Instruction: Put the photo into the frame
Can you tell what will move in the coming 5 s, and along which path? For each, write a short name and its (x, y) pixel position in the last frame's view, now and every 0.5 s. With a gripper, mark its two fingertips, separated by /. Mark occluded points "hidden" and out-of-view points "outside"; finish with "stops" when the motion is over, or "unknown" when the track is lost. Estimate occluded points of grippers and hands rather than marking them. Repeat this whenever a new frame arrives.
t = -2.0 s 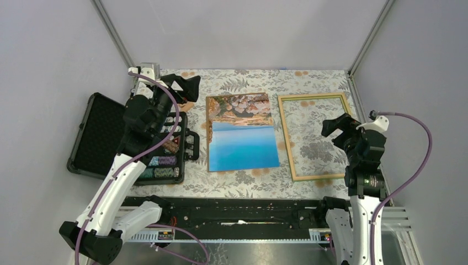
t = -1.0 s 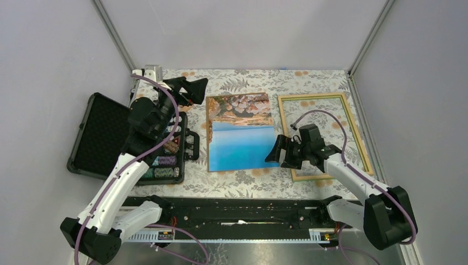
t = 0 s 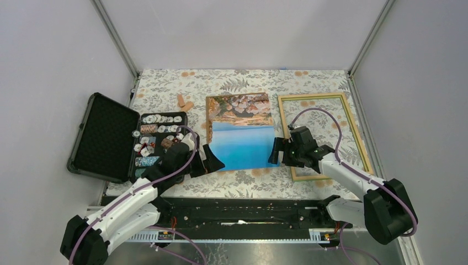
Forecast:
robot's left gripper: (209, 169)/(223, 165) (210, 179)/(225, 174) (217, 177)/(230, 171) (220, 176)/(231, 168) (224, 174)/(228, 170) (225, 169)/(225, 169) (215, 164)/(215, 164) (212, 163)/(212, 163) (215, 155)/(215, 155) (217, 155)/(217, 155) (217, 160)/(217, 160)
robot's right gripper: (269, 161)/(286, 163) (269, 162)/(286, 165) (265, 159)/(282, 162) (264, 158)/(281, 161) (264, 159)/(280, 162) (266, 162)/(283, 165) (266, 155)/(283, 159) (269, 158)/(282, 168) (276, 160)/(283, 175) (273, 153)/(278, 169) (271, 143)/(276, 153)

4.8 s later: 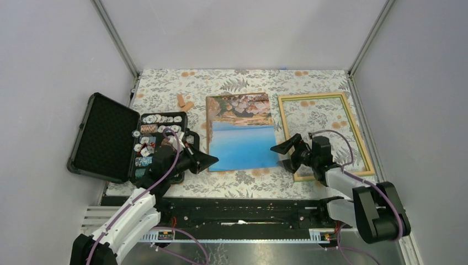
clear plastic pane: (241, 130) (242, 131) (242, 132) (242, 132) (242, 132) (245, 132) (265, 135) (301, 141) (313, 139) (315, 135) (317, 131)
robot's left gripper: (218, 158)/(218, 158) (217, 164)/(217, 164) (216, 169)/(216, 169) (217, 173)/(217, 173) (218, 173)/(218, 173) (218, 177)/(220, 175) (208, 166)/(218, 161) (206, 128)/(219, 132) (216, 131)/(234, 136) (216, 133)/(235, 139) (216, 135)/(235, 140)
robot's right gripper: (271, 148)/(277, 161) (271, 137)/(275, 145) (269, 134)/(272, 141) (267, 120)/(268, 126) (260, 117)/(261, 121) (263, 118)/(263, 118) (291, 126)/(291, 126) (321, 136)/(321, 136) (335, 130)/(335, 130) (338, 122)/(338, 122) (340, 111)/(340, 111)

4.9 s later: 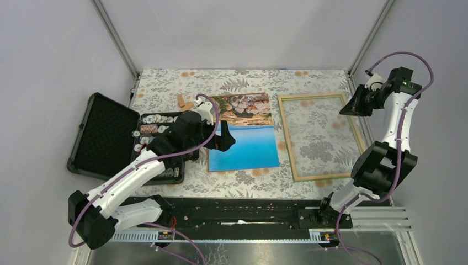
robot's right gripper: (341, 112)/(341, 112) (340, 106)/(340, 106) (334, 103)/(334, 103) (328, 96)/(328, 96) (328, 99)/(328, 99) (326, 99)/(326, 99) (324, 98)/(324, 98) (323, 98)/(323, 98) (321, 99)/(321, 99) stops

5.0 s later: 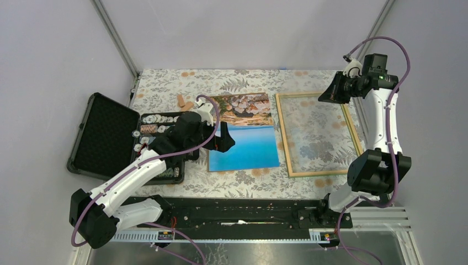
robot's right gripper: (319, 99)/(319, 99) (319, 99)/(319, 99) (320, 99)/(320, 99) (320, 100)/(320, 100) (319, 104)/(321, 105) (317, 107)/(326, 110) (317, 111)/(334, 115) (321, 116)/(340, 119) (335, 115)/(354, 119) (336, 114)/(356, 121) (270, 126)/(287, 130)

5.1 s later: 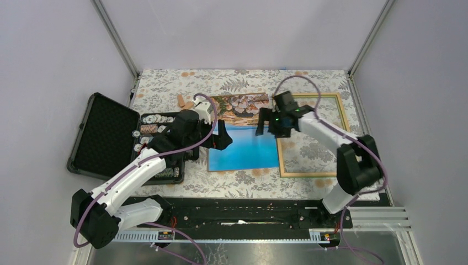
beach landscape photo: (241, 132) (241, 132) (241, 132) (239, 132) (238, 132) (237, 130) (235, 130) (238, 132) (254, 129) (300, 111) (343, 110)
robot's left gripper: (214, 136)/(232, 140) (211, 139)/(230, 143) (216, 151)/(234, 149) (216, 158)/(233, 154) (216, 157)/(233, 153) (216, 157)/(233, 153) (215, 157)/(232, 153) (212, 159)/(230, 156) (215, 120)/(233, 122) (213, 117)/(231, 122) (218, 123)/(236, 131)
robot's right gripper: (258, 133)/(275, 136) (265, 149)/(283, 149) (264, 146)/(281, 150) (259, 147)/(273, 152) (258, 144)/(273, 150) (258, 132)/(268, 139) (256, 127)/(260, 130) (256, 119)/(256, 119) (265, 118)/(265, 118) (304, 109)/(304, 109) (336, 98)/(336, 98)

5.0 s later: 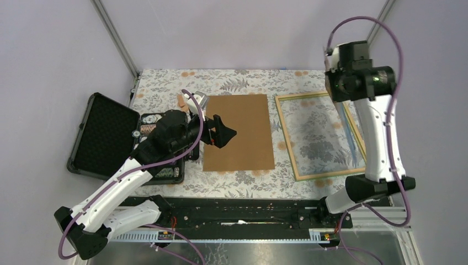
beach landscape photo: (344, 110) (334, 119) (325, 129) (323, 129) (324, 128) (322, 131) stops
robot's left gripper: (218, 123)/(236, 131) (217, 122)/(235, 130) (217, 123)/(235, 130) (217, 122)/(235, 130) (216, 123)/(234, 129) (215, 122)/(234, 129) (210, 121)/(228, 125) (207, 122)/(226, 125) (198, 131)/(218, 132) (199, 144)/(219, 142) (202, 152)/(221, 147)
robot's right gripper: (338, 96)/(338, 96) (308, 127)/(308, 127) (305, 125)/(305, 125) (303, 121)/(303, 121) (308, 122)/(308, 122) (301, 126)/(308, 122) (290, 128)/(308, 119) (270, 136)/(288, 133) (270, 143)/(287, 142) (268, 147)/(285, 150) (260, 147)/(276, 151)

